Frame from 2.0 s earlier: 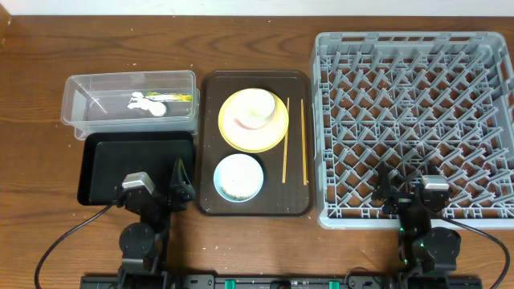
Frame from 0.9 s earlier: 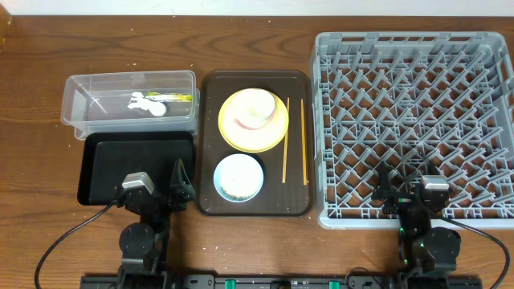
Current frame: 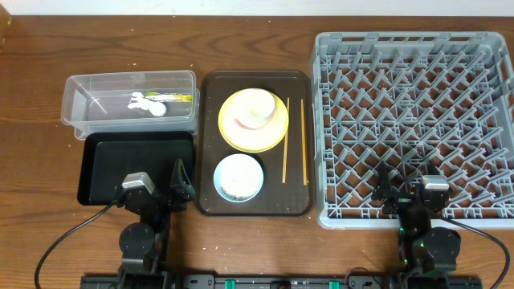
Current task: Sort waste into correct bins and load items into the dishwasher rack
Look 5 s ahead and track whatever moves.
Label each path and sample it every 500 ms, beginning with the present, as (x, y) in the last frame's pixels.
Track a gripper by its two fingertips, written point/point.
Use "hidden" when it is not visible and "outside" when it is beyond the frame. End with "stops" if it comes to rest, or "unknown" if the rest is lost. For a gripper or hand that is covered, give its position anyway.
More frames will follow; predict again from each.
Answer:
robot's left gripper: (143, 168)/(179, 160) (143, 168)/(179, 160) (143, 168)/(179, 160) (143, 168)/(179, 160) (161, 167)/(196, 167) (158, 162)/(197, 159) (211, 152)/(220, 150) (243, 162)/(249, 161) (255, 165)/(266, 165) (254, 170)/(265, 170) (244, 169)/(255, 169)

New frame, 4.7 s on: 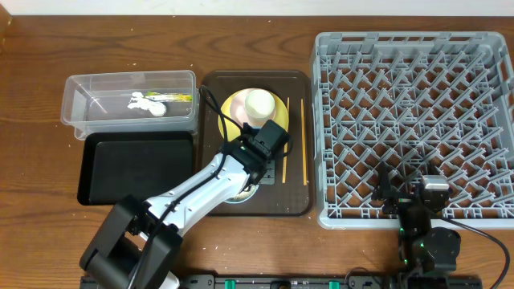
light blue bowl: (237, 179) (235, 180) (234, 180) (232, 181) (232, 181) (231, 178) (226, 173) (197, 163) (157, 158) (149, 150) (141, 142)
rice leftovers: (237, 179) (235, 180) (234, 180) (232, 181) (232, 181) hidden hidden hidden (153, 166) (147, 168) (142, 169)
robot's left gripper: (249, 170)/(260, 170) (249, 172)/(257, 172) (253, 179)/(259, 179) (251, 179)/(257, 179) (254, 180)/(257, 180) (255, 180)/(256, 180) (254, 172)/(255, 172) (205, 146)/(206, 145) (163, 142)/(164, 141) (151, 133)/(151, 133) (129, 132)/(128, 131)

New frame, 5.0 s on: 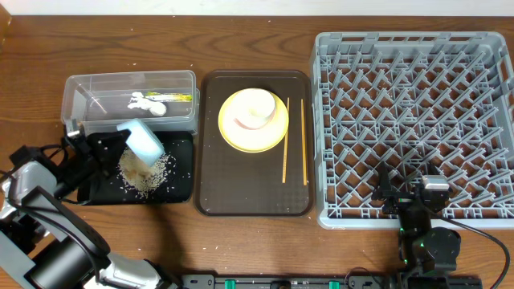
light blue bowl: (141, 142) (138, 149) (136, 151) (135, 150) (162, 151) (212, 164) (231, 176) (234, 179) stops
robot's left gripper: (129, 132)/(128, 131) (121, 139)/(121, 139) (121, 141)/(120, 141) (123, 140)/(122, 139) (165, 138)/(166, 138) (234, 160)/(234, 160) (255, 175)/(256, 175) (255, 178)/(256, 178) (249, 176)/(263, 176) (208, 144)/(227, 138) (184, 139)/(216, 126)

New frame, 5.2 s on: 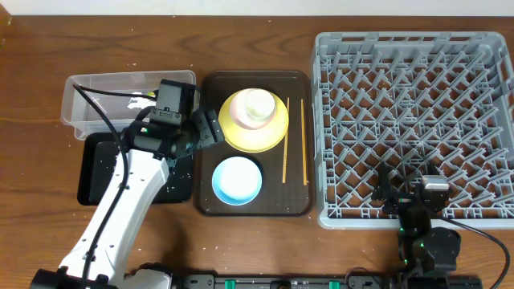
robot's left gripper: (183, 139)/(216, 125) (183, 140)/(217, 125) (183, 140)/(217, 125) (183, 140)/(217, 125) (182, 140)/(217, 125) (183, 139)/(217, 124) (157, 131)/(188, 110) (100, 156)/(122, 122) stops
robot's right gripper: (383, 163)/(428, 165) (383, 163)/(428, 165) (383, 163)/(428, 165) (383, 163)/(428, 165) (384, 162)/(426, 165) (381, 154)/(422, 154) (356, 106)/(397, 105) (296, 117)/(308, 113) (255, 138)/(256, 137) (220, 194)/(224, 189) (216, 205)/(221, 197)

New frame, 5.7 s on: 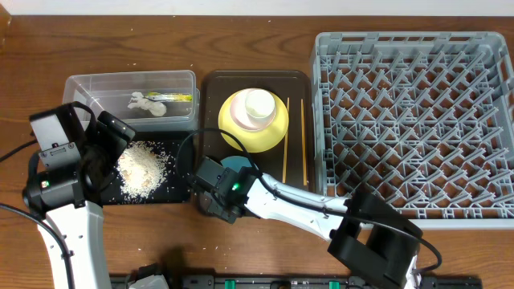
light blue bowl: (237, 179) (250, 149) (312, 73) (347, 53) (348, 60) (358, 56) (356, 53) (349, 57) (355, 58) (361, 60) (361, 62)
robot's right gripper: (224, 200)/(224, 200) (220, 168)/(220, 168) (310, 80)/(310, 80) (347, 62)/(347, 62) (347, 67)/(347, 67) (361, 62)/(361, 62) (355, 59)/(355, 59) (351, 63)/(351, 63) (354, 65)/(354, 65) (390, 63)/(389, 62) (412, 52)/(412, 57)

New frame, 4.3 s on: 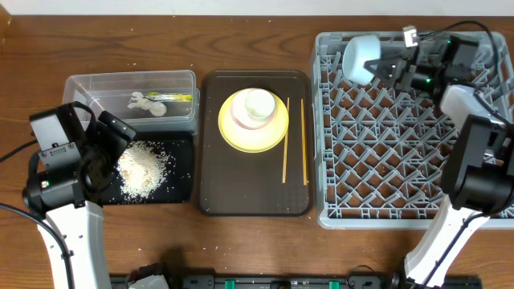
light blue bowl: (361, 59) (361, 62) (361, 62) hidden hidden (380, 77) (381, 78) (381, 78) (384, 76) stops
robot's right gripper: (368, 64)/(368, 63) (408, 59)/(406, 62) (399, 38)/(399, 38) (338, 63)/(338, 63) (380, 69)/(381, 68) (375, 60)/(379, 60) (368, 57)/(375, 56) (360, 67)/(364, 66) (369, 67)/(376, 67) (362, 58)/(379, 57) (322, 86)/(336, 83)

